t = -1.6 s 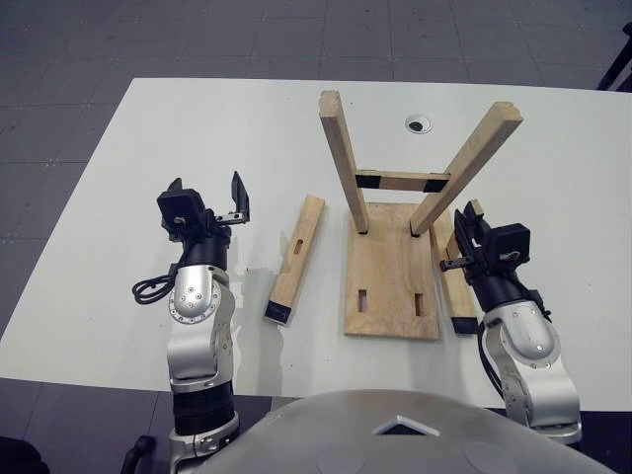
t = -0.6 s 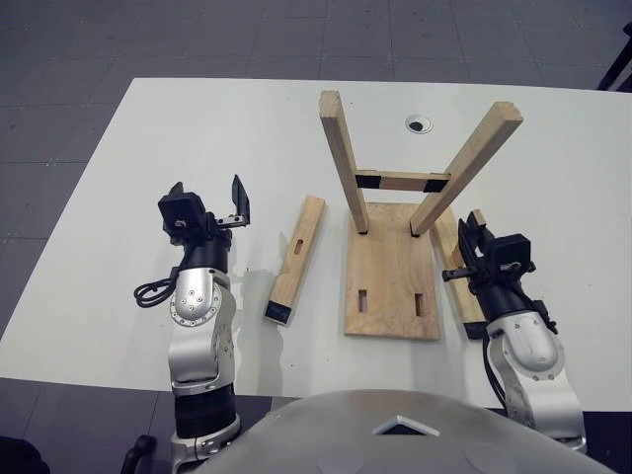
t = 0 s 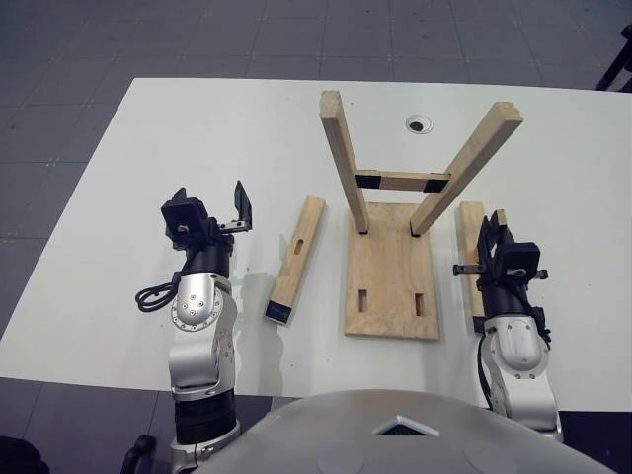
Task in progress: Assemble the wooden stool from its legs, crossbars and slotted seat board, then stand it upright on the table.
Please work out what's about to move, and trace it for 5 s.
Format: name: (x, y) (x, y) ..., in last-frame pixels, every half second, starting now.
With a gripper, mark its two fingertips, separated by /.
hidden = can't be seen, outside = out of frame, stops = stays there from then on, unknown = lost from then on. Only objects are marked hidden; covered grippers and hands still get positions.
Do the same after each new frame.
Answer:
wooden leg with attached crossbar: (482, 259) (495, 257) (508, 255) (520, 254) (521, 254) (521, 254) (521, 252) (521, 252) (520, 252) (519, 253) (515, 251)
right gripper: (486, 216)/(497, 211) (497, 213)/(516, 209) (508, 209)/(536, 206) (519, 205)/(556, 203) (557, 141)/(598, 142) (583, 100)/(627, 104) (557, 153)/(600, 159) (567, 160)/(604, 168) (583, 169)/(630, 178) (486, 282)/(529, 290) (467, 280)/(544, 287)

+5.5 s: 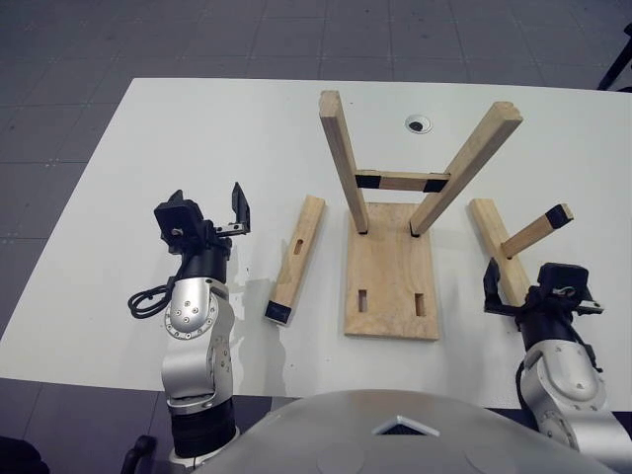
wooden leg with attached crossbar: (515, 251) (517, 250) (519, 250) (515, 251) (576, 185) (576, 152) (450, 199) (390, 214) (371, 211) (366, 211) (361, 211)
left gripper: (180, 190)/(237, 182) (180, 190)/(237, 181) (180, 190)/(237, 181) (179, 188)/(236, 180) (160, 143)/(218, 140) (211, 144)/(230, 167) (316, 184)/(300, 231) (369, 198)/(384, 277) (380, 204)/(409, 289) (377, 209)/(398, 275) (373, 214)/(386, 260)
right gripper: (493, 258)/(578, 267) (491, 266)/(562, 262) (489, 274)/(546, 257) (494, 276)/(534, 259) (558, 212)/(591, 199) (565, 204)/(594, 180) (449, 271)/(470, 232) (387, 280)/(404, 242) (370, 279)/(386, 242) (365, 285)/(382, 247) (360, 292)/(377, 253)

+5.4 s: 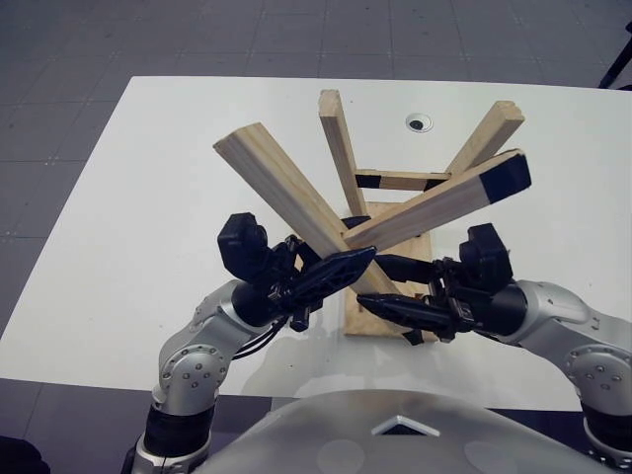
wooden seat board with two braced legs: (400, 227) (400, 227) (400, 227) (400, 227) (400, 227) (403, 223) (409, 217) (412, 217) stops
wooden leg with attached crossbar: (357, 210) (347, 218) (336, 227) (346, 251) (349, 259) (355, 264) (366, 269) stops
left gripper: (370, 217)/(376, 249) (362, 219)/(366, 253) (354, 221)/(356, 258) (360, 242)/(361, 278) (361, 250)/(362, 284) (366, 254)/(367, 288) (376, 257)/(376, 292) stops
right gripper: (357, 297)/(373, 257) (399, 305)/(415, 262) (441, 312)/(457, 267) (448, 312)/(465, 265) (446, 310)/(464, 262) (444, 308)/(462, 260) (443, 309)/(461, 258) (443, 309)/(462, 258) (467, 297)/(494, 246) (497, 269)/(533, 214) (427, 243)/(468, 159)

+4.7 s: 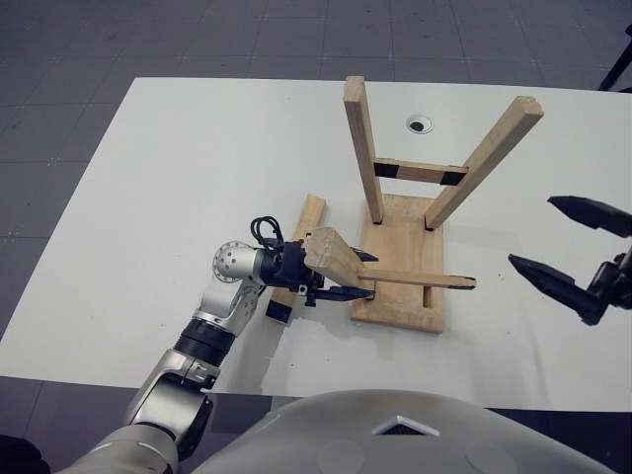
wooden seat board with two braced legs: (413, 218) (416, 216) (415, 213) (414, 202) (412, 191) (411, 183) (407, 182) (401, 180) (394, 178) (388, 198) (382, 231)
wooden leg with attached crossbar: (366, 269) (370, 264) (366, 259) (366, 245) (366, 232) (368, 224) (372, 220) (372, 214) (368, 217) (377, 257) (400, 314)
slotted wooden leg with black tip: (295, 259) (296, 259) (296, 259) (297, 258) (298, 257) (298, 257) (298, 257) (296, 259) (294, 260) (292, 264) (285, 268)
left gripper: (379, 259)/(374, 292) (382, 256)/(379, 288) (382, 254)/(379, 285) (384, 240)/(382, 272) (385, 227)/(385, 259) (385, 220)/(385, 252) (381, 219)/(382, 250) (377, 216)/(381, 246) (371, 218)/(375, 248) (360, 241)/(360, 273) (345, 266)/(341, 308)
right gripper: (509, 257)/(548, 199) (372, 233)/(415, 131) (238, 249)/(258, 156) (202, 201)/(238, 104) (166, 153)/(217, 51) (208, 162)/(262, 79) (301, 208)/(344, 152) (421, 138)/(457, 97) (599, 84)/(630, 75) (579, 125)/(625, 119) (565, 134)/(614, 127)

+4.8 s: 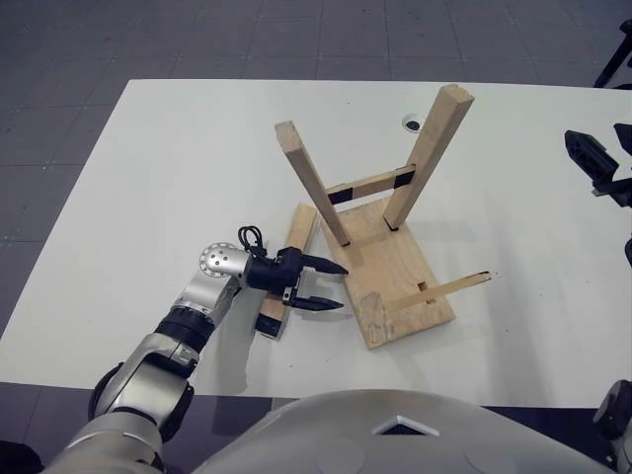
wooden seat board with two braced legs: (382, 229) (381, 233) (385, 230) (389, 227) (389, 222) (388, 216) (386, 211) stops
wooden leg with attached crossbar: (399, 312) (401, 317) (398, 313) (395, 309) (386, 298) (376, 286) (366, 275) (361, 270) stops
left gripper: (349, 273)/(344, 305) (340, 257)/(338, 311) (323, 215)/(340, 269) (306, 172)/(341, 228) (304, 149)/(345, 201) (305, 130)/(350, 179) (297, 104)/(348, 158) (236, 98)/(301, 146) (173, 132)/(247, 169) (225, 234)/(277, 266) (245, 265)/(290, 299)
right gripper: (567, 131)/(615, 124) (563, 137)/(611, 130) (528, 195)/(572, 172) (494, 252)/(532, 214) (480, 263)/(516, 221) (471, 263)/(507, 220) (467, 261)/(503, 218) (472, 261)/(510, 218) (482, 261)/(522, 219) stops

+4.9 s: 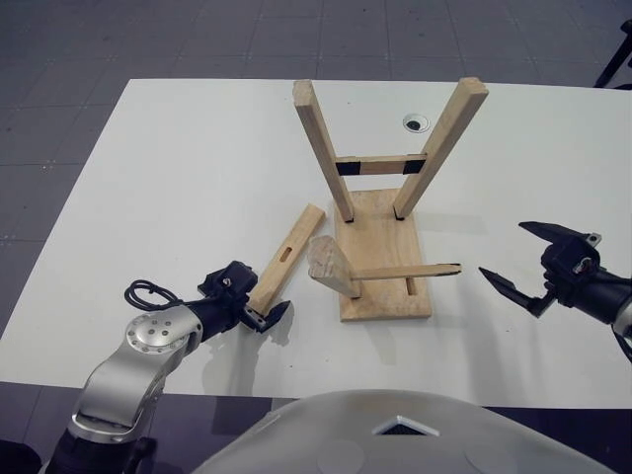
slotted wooden leg with black tip: (281, 265) (282, 262) (282, 259) (210, 113) (286, 35) (320, 41) (366, 53) (366, 52) (397, 73) (473, 120) (550, 168)
left gripper: (244, 265)/(290, 301) (250, 267)/(286, 292) (256, 269)/(282, 282) (185, 143)/(217, 156) (261, 58)/(282, 92) (290, 53)/(312, 97) (318, 84)/(336, 130) (319, 94)/(338, 140) (316, 118)/(333, 165) (301, 163)/(317, 211) (286, 209)/(302, 258)
right gripper: (479, 268)/(518, 224) (493, 248)/(541, 204) (507, 228)/(563, 184) (572, 100)/(600, 57) (424, 104)/(442, 23) (344, 110)/(359, 34) (309, 102)/(322, 30) (295, 92)/(303, 43) (329, 104)/(335, 69) (413, 141)/(421, 109) (498, 178)/(508, 150)

